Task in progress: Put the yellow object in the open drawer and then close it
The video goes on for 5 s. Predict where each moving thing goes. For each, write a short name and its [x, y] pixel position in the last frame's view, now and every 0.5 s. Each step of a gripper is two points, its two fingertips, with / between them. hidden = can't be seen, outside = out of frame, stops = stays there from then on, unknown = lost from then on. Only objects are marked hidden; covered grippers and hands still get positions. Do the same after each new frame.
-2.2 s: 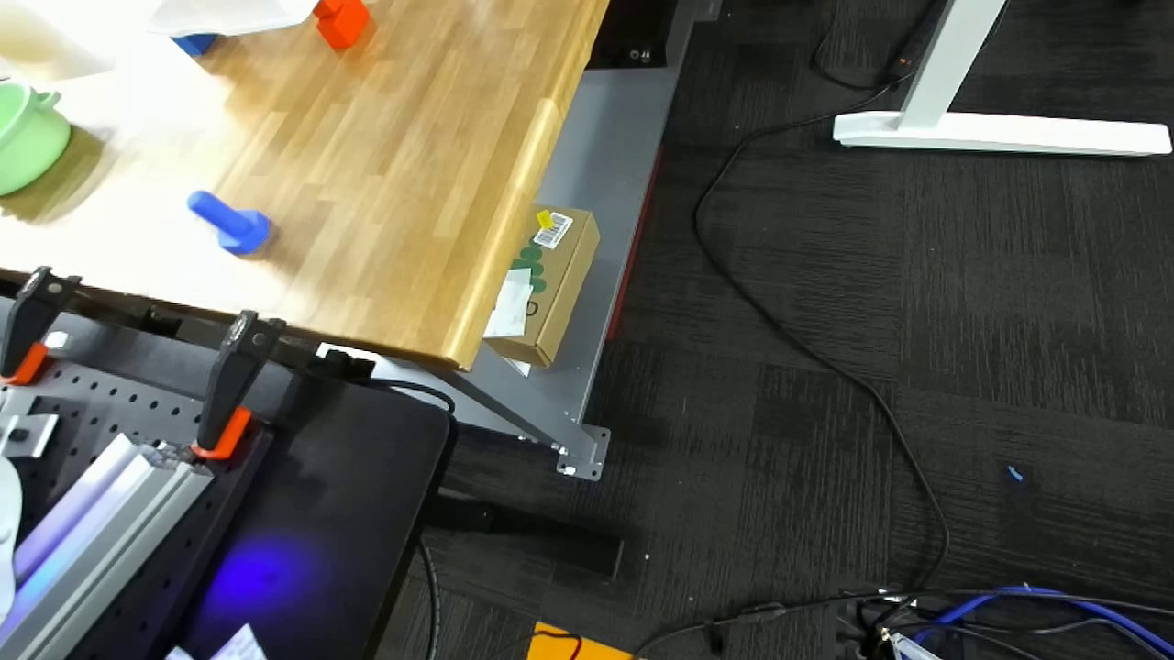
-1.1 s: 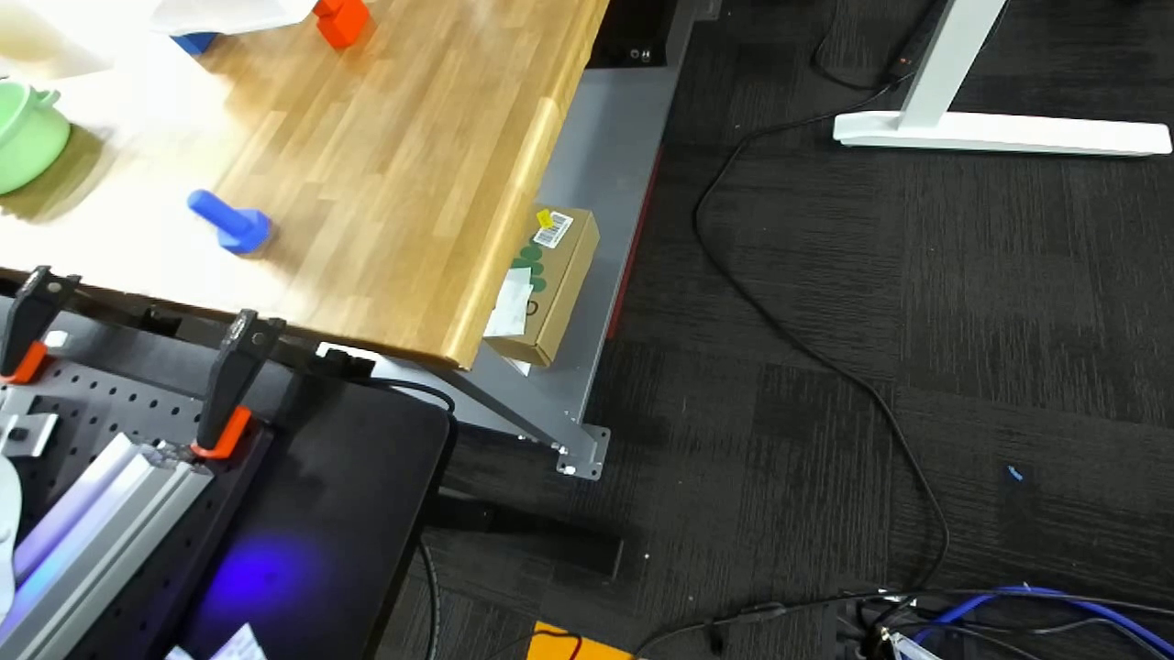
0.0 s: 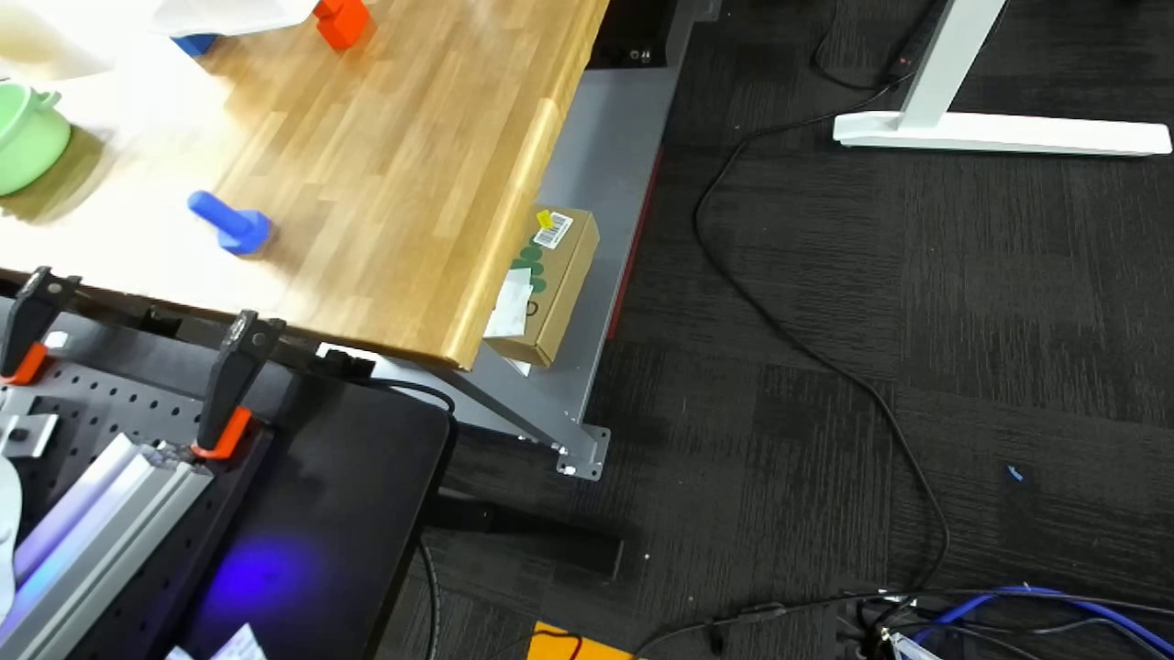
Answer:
black two-finger gripper: outside outside outside outside outside outside [37, 139]/[48, 160] [40, 138]/[51, 159] [45, 133]/[59, 154] [48, 127]/[68, 146] [65, 85]/[90, 104]

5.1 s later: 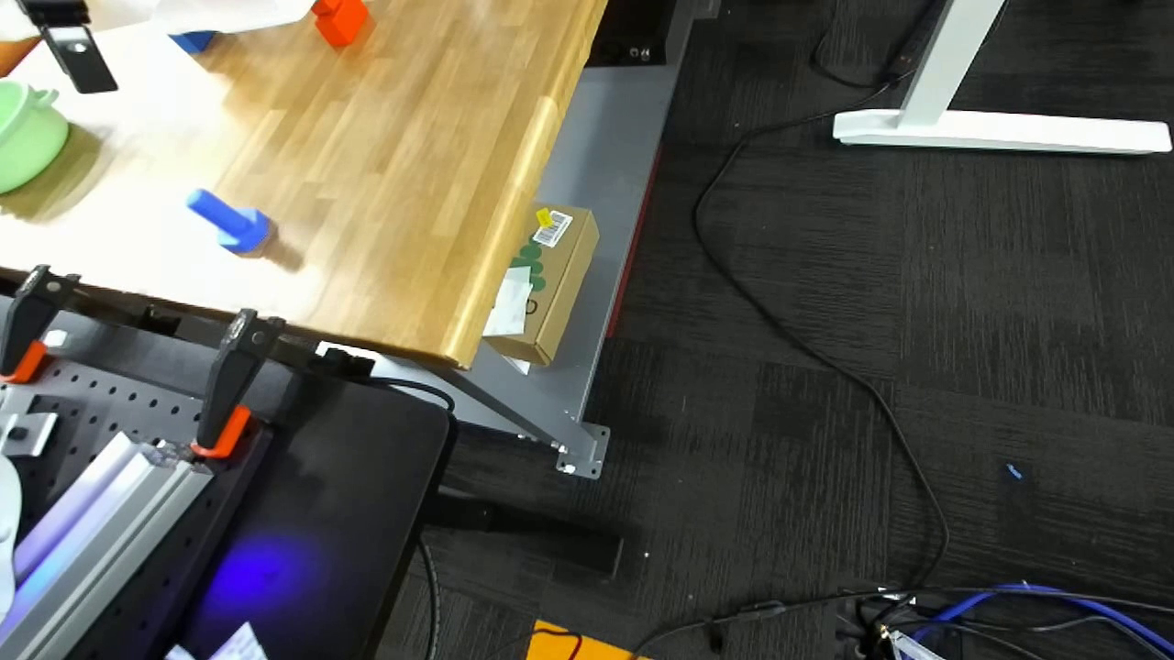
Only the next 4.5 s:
black two-finger gripper: [71, 70]/[97, 88] [84, 70]/[109, 86] [73, 103]/[103, 120] [62, 154]/[95, 170] [65, 160]/[100, 173] [65, 168]/[115, 170] [93, 206]/[171, 200] [99, 200]/[184, 190] [106, 194]/[198, 180] [105, 194]/[195, 180]

